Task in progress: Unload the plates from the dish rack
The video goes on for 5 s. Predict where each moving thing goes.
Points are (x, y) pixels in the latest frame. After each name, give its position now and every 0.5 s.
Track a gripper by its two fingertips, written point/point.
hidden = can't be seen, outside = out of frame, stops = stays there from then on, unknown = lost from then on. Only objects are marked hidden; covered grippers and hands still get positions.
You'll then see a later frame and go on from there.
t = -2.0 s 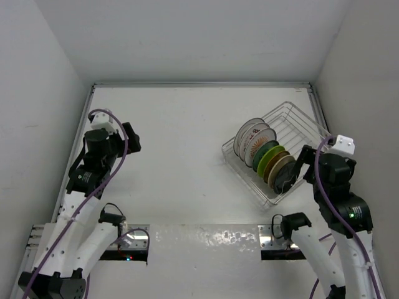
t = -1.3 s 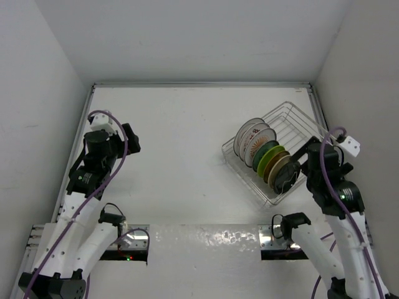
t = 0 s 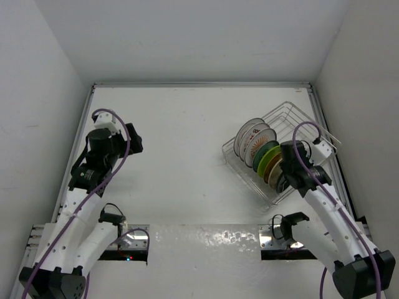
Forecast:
black plate: (287, 176) (283, 141) hidden (181, 144) (180, 140) (172, 125) (178, 117) stops
robot's left gripper: (116, 142)/(140, 138) (128, 133)/(149, 127) (155, 135)/(164, 123) (164, 145)/(168, 138) (163, 141)/(164, 140) (158, 125)/(159, 124) (155, 124)/(167, 113) (121, 121)/(136, 106) (117, 143)/(137, 132) stops
robot's right gripper: (289, 163)/(290, 164) (278, 128)/(279, 129) (206, 144)/(206, 143) (174, 153)/(175, 153) (174, 161)/(184, 137) (226, 138)/(253, 130) (254, 147)/(282, 149) (275, 149)/(289, 155) (275, 157)/(285, 164) (277, 163)/(281, 165) (280, 153)/(280, 153)

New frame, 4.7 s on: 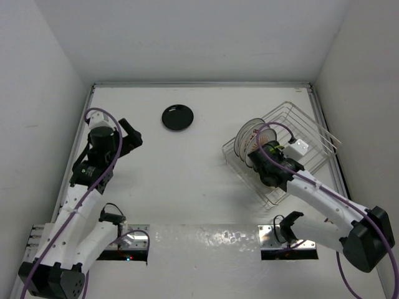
cream plate: hidden hidden hidden (195, 135) (176, 133) (172, 121) (177, 115) stops
robot's left gripper: (118, 143)/(139, 133) (119, 144)/(140, 134) (143, 134)/(159, 125) (159, 144)/(169, 133) (162, 137)/(163, 136) (159, 116)/(160, 115) (158, 118)/(170, 107) (144, 118)/(162, 106) (129, 134)/(152, 128) (128, 148)/(151, 143) (129, 148)/(152, 143)
robot's right gripper: (278, 163)/(280, 164) (279, 140)/(279, 141) (219, 122)/(219, 122) (178, 150)/(178, 149) (175, 162)/(182, 138) (223, 138)/(249, 127) (242, 154)/(269, 149) (252, 149)/(278, 153) (276, 149)/(289, 157) (276, 154)/(281, 157) (281, 156)/(281, 157)

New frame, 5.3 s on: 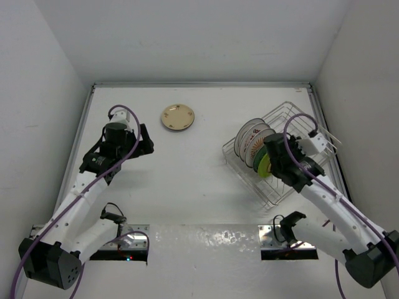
yellow plate with brown rim: (279, 159) (274, 119) hidden (187, 132) (174, 111) (176, 115) stops
robot's left gripper: (129, 148)/(152, 143) (140, 128)/(158, 119) (173, 137)/(180, 123) (179, 136)/(180, 135) (160, 109)/(161, 108) (163, 112)/(166, 109) (154, 115)/(170, 102) (154, 128)/(176, 123) (148, 151)/(170, 150) stops
robot's right gripper: (284, 145)/(284, 146) (263, 106)/(263, 106) (200, 155)/(200, 154) (180, 159)/(180, 152) (206, 139)/(230, 124) (238, 149)/(265, 142) (239, 147)/(264, 146) (268, 136)/(281, 145) (273, 144)/(280, 150) (273, 148)/(276, 151) (274, 149)/(274, 150)

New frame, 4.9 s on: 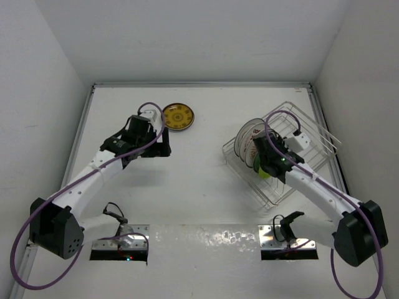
lime green plate: (272, 161) (273, 155) (264, 116) (206, 141) (192, 133) (179, 124) (171, 115) (178, 115) stops
robot's left gripper: (147, 151)/(170, 151) (146, 148)/(169, 147) (152, 128)/(170, 121) (174, 128)/(185, 117) (184, 138)/(185, 137) (161, 113)/(163, 112) (158, 112)/(160, 110) (157, 113)/(173, 102) (141, 119)/(163, 111) (137, 150)/(160, 147) (136, 148)/(160, 146)
robot's right gripper: (273, 149)/(273, 149) (279, 143)/(280, 143) (259, 109)/(260, 109) (204, 155)/(204, 154) (187, 160)/(187, 160) (207, 140)/(231, 125) (227, 148)/(251, 139) (239, 144)/(263, 146) (262, 142)/(275, 150) (262, 139)/(270, 145) (265, 147)/(266, 149)

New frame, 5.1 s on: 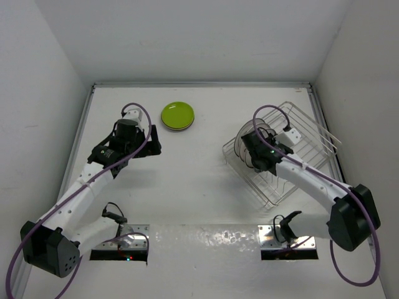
blue patterned plate: (266, 156) (267, 146) hidden (196, 138) (187, 136) (175, 106) (179, 113) stops
white plate with orange sunburst: (261, 148) (261, 148) (261, 148) (261, 148) (261, 148) (261, 148) (261, 148) (261, 148) (261, 148) (259, 138) (243, 112)
robot's left gripper: (136, 148)/(160, 146) (138, 142)/(161, 138) (163, 130)/(177, 121) (175, 147)/(184, 139) (173, 135)/(174, 134) (161, 106)/(163, 104) (155, 124)/(170, 111) (134, 122)/(156, 112) (129, 146)/(152, 141) (128, 145)/(152, 140) (151, 127)/(169, 120)
robot's right gripper: (266, 147)/(267, 148) (269, 127)/(269, 127) (201, 137)/(201, 137) (188, 153)/(188, 153) (184, 162)/(194, 138) (219, 140)/(243, 128) (235, 138)/(260, 136) (251, 127)/(266, 135) (259, 132)/(264, 135) (266, 132)/(267, 132) (245, 102)/(245, 102)

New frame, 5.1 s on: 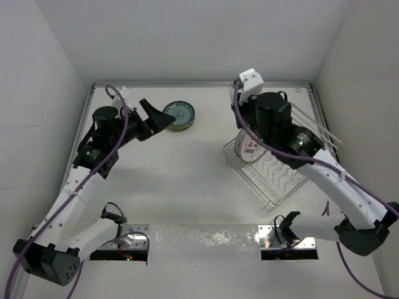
white plate with orange sunburst: (239, 106) (200, 156) (194, 168) (191, 169) stops
white plate with red characters: (256, 143) (256, 143) (256, 143) (256, 143) (256, 143) (256, 143) (256, 143) (257, 143) (263, 137) (272, 127) hidden
robot's left gripper: (160, 125)/(174, 118) (151, 135)/(166, 121) (111, 137)/(132, 122) (106, 141)/(128, 127) (108, 144)/(131, 132) (114, 144)/(137, 134) (114, 144)/(137, 134) (114, 144)/(137, 134) (115, 144)/(138, 134) (129, 137)/(149, 127) (159, 119)/(166, 106)
robot's right gripper: (233, 105)/(234, 104) (194, 165)/(194, 164) (185, 181)/(186, 180) (169, 184)/(172, 171) (193, 129)/(217, 123) (260, 117)/(272, 125) (252, 123)/(261, 130) (253, 128)/(256, 130) (259, 131)/(259, 131) (260, 104)/(261, 104) (201, 143)/(201, 143)

